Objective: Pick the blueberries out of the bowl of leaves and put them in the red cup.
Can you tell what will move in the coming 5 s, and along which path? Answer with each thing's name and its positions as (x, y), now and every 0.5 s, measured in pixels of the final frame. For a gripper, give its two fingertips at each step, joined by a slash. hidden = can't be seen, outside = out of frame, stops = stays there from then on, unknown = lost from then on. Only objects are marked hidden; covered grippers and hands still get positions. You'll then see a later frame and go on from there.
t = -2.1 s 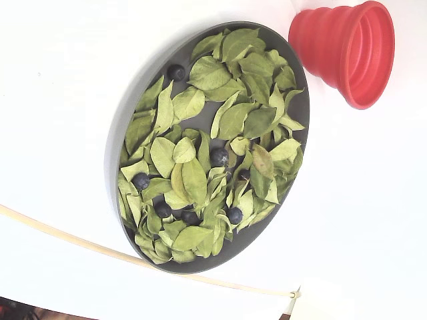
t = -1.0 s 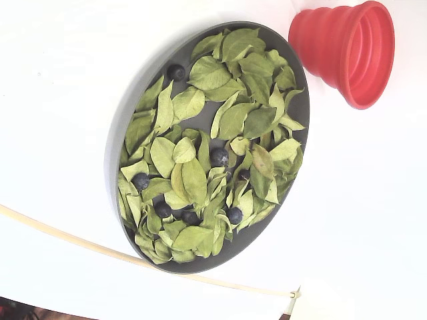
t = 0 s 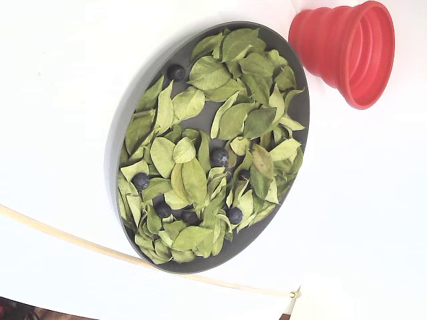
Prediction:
gripper: outside outside outside outside outside (376, 304)/(378, 299) (346, 280)/(345, 275) (309, 269)/(306, 265) (283, 261)/(279, 257) (262, 264)/(257, 261) (249, 264)/(243, 260)

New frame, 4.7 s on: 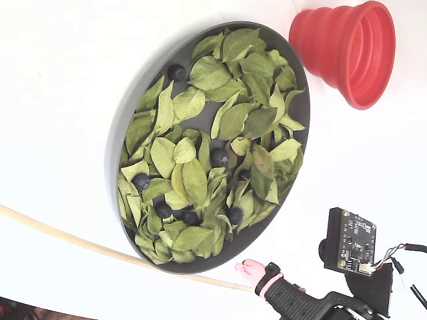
gripper: (254, 267)/(249, 264) (241, 263)/(235, 260) (228, 258)/(220, 254) (215, 254)/(206, 251) (203, 250)/(194, 246) (193, 238)/(183, 234) (189, 227)/(179, 223) (185, 219)/(175, 215) (179, 213)/(168, 209) (178, 211)/(168, 207) (175, 214)/(164, 210)

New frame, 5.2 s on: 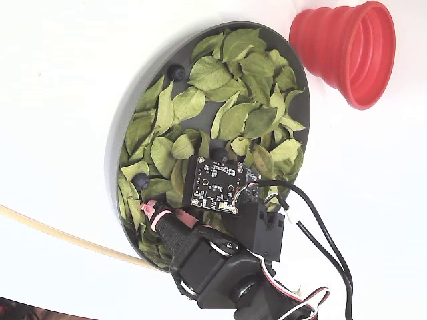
gripper: (174, 213)/(164, 209) (173, 211)/(166, 209) (173, 211)/(169, 210) (170, 220)/(166, 218) (189, 212)/(184, 210) (204, 214)/(200, 212) (232, 210)/(228, 208) (256, 204)/(252, 202) (300, 175)/(296, 173) (324, 157)/(321, 155) (346, 141)/(343, 138)

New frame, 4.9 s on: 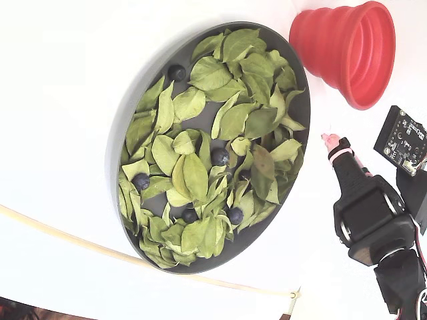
gripper: (342, 144)/(339, 141) (359, 127)/(357, 124) (372, 113)/(371, 109) (383, 105)/(382, 101) (386, 98)/(383, 90) (385, 100)/(380, 86) (374, 109)/(369, 98) (356, 121)/(350, 110) (336, 139)/(330, 129) (322, 158)/(316, 148) (309, 174)/(301, 164)

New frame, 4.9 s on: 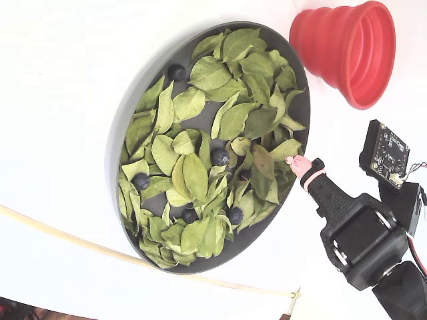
gripper: (306, 173)/(299, 163) (291, 190)/(282, 181) (283, 188)/(274, 180) (259, 187)/(249, 179) (250, 179)/(240, 170) (248, 171)/(238, 161) (240, 170)/(230, 160) (233, 163)/(223, 153) (233, 160)/(223, 149) (232, 161)/(222, 150) (222, 165)/(213, 156)

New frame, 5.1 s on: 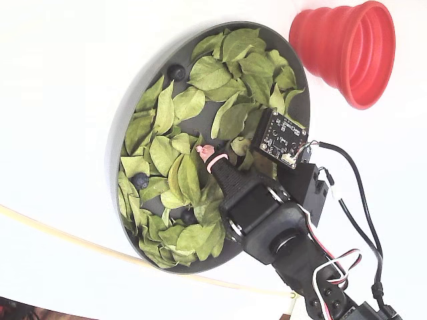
gripper: (221, 165)/(212, 156) (223, 161)/(215, 152) (224, 159)/(217, 153) (223, 159)/(218, 154) (226, 161)/(222, 156) (237, 161)/(233, 157) (249, 163)/(245, 159) (273, 159)/(269, 154) (284, 161)/(280, 157) (316, 147)/(313, 142) (343, 136)/(341, 131)

